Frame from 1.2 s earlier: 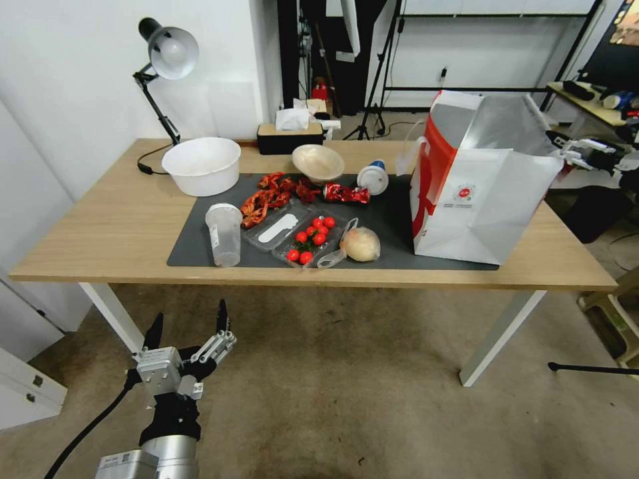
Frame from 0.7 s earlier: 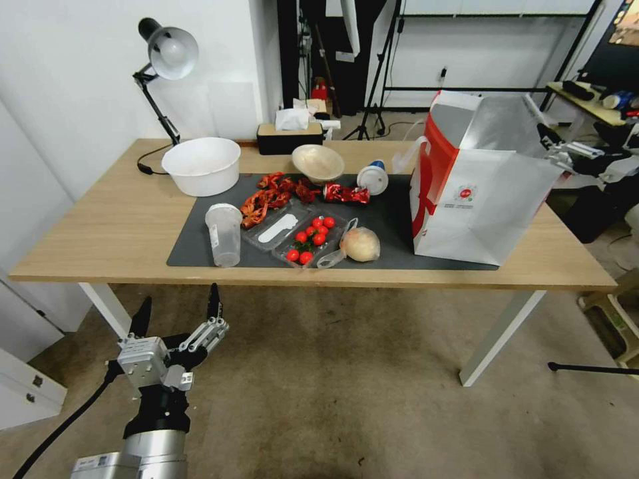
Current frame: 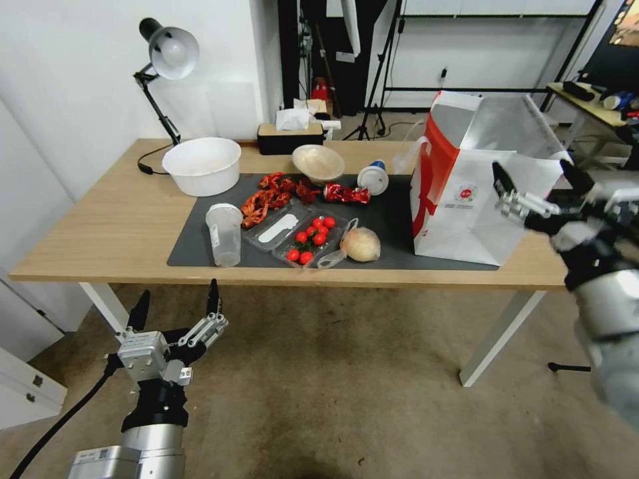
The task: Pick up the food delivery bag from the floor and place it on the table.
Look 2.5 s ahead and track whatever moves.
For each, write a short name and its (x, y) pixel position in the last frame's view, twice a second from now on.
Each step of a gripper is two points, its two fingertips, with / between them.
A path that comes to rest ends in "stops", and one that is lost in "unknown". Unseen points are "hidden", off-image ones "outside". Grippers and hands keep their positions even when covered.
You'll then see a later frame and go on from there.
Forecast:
robot's left gripper: (151, 291)/(215, 280) (156, 285)/(221, 276) (165, 287)/(229, 278) (174, 288)/(236, 282) (180, 287)/(241, 283) (180, 287)/(242, 283)
robot's right gripper: (562, 161)/(497, 164) (571, 239)/(498, 238) (544, 280)/(470, 273) (505, 284)/(438, 282) (488, 281)/(423, 285) (482, 284)/(418, 291)

